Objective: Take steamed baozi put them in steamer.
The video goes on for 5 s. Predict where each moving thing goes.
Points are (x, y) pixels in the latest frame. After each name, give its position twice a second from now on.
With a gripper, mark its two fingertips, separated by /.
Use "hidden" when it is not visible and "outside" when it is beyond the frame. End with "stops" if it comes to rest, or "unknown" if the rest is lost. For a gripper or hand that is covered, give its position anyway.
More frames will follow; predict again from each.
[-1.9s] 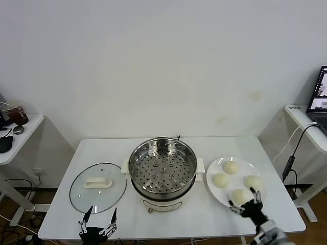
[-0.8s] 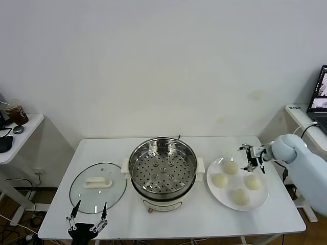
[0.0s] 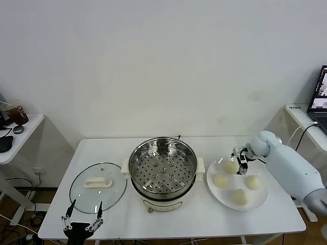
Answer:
white baozi: (230, 167) (230, 167) (230, 163) (211, 137) (179, 139) (162, 151) stops
robot's left gripper: (75, 200)/(100, 202) (74, 200)/(100, 202) (75, 199)/(101, 201) (75, 195)/(101, 198) (68, 195)/(95, 196) (64, 195)/(91, 196) (64, 195)/(90, 195) (64, 192)/(91, 193) (67, 191)/(93, 193) (64, 192)/(90, 193) (61, 193)/(88, 194)
robot's right gripper: (230, 159)/(234, 174) (229, 163)/(232, 172) (229, 151)/(232, 160) (201, 123)/(206, 132) (159, 144)/(168, 150) (156, 153)/(167, 156) (154, 150)/(170, 155) (174, 137)/(189, 151) (224, 152)/(233, 170) (230, 168)/(238, 186) (219, 170)/(225, 186)

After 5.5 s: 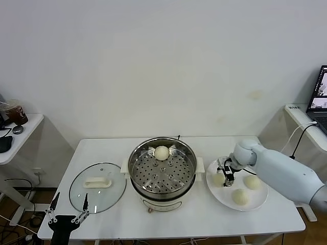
white baozi: (220, 180) (222, 171) (208, 140) (174, 146) (150, 160) (146, 166) stops
robot's left gripper: (59, 193)/(86, 194) (60, 191)/(87, 192) (62, 186)/(89, 187) (57, 184)/(84, 185) (57, 184)/(84, 185) (56, 184)/(83, 184) (56, 181)/(84, 182) (61, 179)/(87, 180) (58, 180)/(85, 181) (54, 180)/(82, 181) (52, 180)/(80, 181)
robot's right gripper: (217, 173)/(220, 184) (220, 160)/(224, 171) (196, 126)/(200, 139) (157, 145)/(160, 158) (148, 158)/(150, 171) (144, 160)/(146, 175) (157, 146)/(161, 165) (213, 152)/(222, 171) (237, 175)/(247, 194) (240, 186)/(249, 205) (237, 189)/(243, 204)

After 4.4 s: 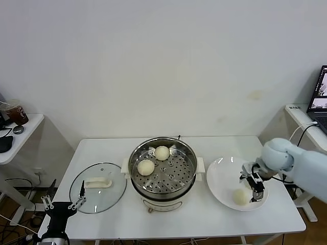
white baozi: (241, 197) (241, 197) (240, 193) (232, 167) (200, 154) (170, 165) (162, 184) stops
robot's left gripper: (55, 180)/(82, 181) (52, 180)/(80, 181) (51, 179)/(79, 180) (52, 177)/(80, 178) (48, 178)/(77, 178) (42, 178)/(71, 178) (41, 179)/(71, 179) (41, 179)/(70, 178) (43, 175)/(72, 175) stops
robot's right gripper: (240, 185)/(249, 204) (238, 188)/(244, 205) (237, 188)/(240, 198) (229, 154)/(232, 164) (183, 143)/(191, 152) (156, 173)/(168, 176) (157, 185)/(169, 186) (154, 174)/(175, 177) (191, 138)/(206, 153) (240, 150)/(249, 168) (257, 165)/(263, 183)

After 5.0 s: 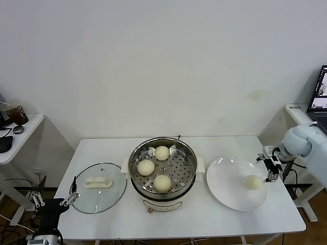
white baozi: (252, 182) (252, 182) (252, 182) (253, 177) (242, 169) (212, 165) (182, 162) (177, 163) stops
robot's right gripper: (257, 165)/(263, 183) (253, 171)/(259, 188) (251, 177)/(255, 188) (253, 175)/(255, 182) (239, 149)/(241, 157) (194, 144)/(196, 152) (178, 158)/(179, 166) (177, 161)/(178, 171) (180, 150)/(181, 169) (183, 141)/(179, 161) (191, 139)/(178, 158)

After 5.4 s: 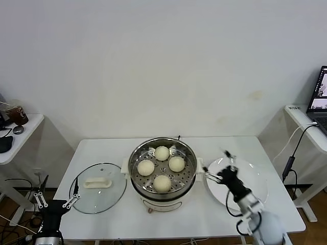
glass lid with white handle: (98, 188) (98, 188) (98, 188) (98, 188) (97, 188) (95, 188) (87, 178) (79, 164) (129, 160) (151, 163) (163, 164)
robot's left gripper: (47, 176)/(76, 179) (63, 181)/(78, 191) (85, 176)/(88, 188) (94, 169)/(96, 181) (97, 168)/(98, 176) (95, 172)/(95, 173) (78, 164)/(79, 166) (76, 142)/(77, 143) (125, 138)/(126, 140) (154, 143)/(154, 145) (161, 143)/(161, 145)
robot's right gripper: (231, 148)/(210, 158) (270, 183)/(247, 185) (272, 198)/(249, 198) (269, 204)/(246, 204) (264, 207)/(242, 207) (258, 205)/(236, 206) (249, 206)/(228, 208) (240, 206)/(220, 209) (235, 203)/(215, 207) stops

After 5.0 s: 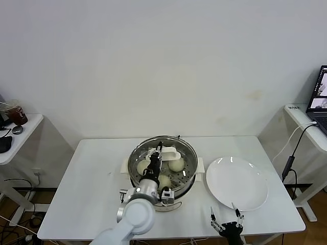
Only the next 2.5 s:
robot's left gripper: (161, 143)/(161, 145) (160, 144)/(161, 146) (161, 146)/(161, 149) (159, 148)/(166, 160) (121, 172)/(144, 183) (95, 204)/(118, 206)
robot's right gripper: (234, 203)/(214, 206) (234, 204)/(214, 207) (232, 204)/(211, 208) (231, 205)/(210, 209) (228, 204)/(208, 209) (224, 210)/(204, 216)

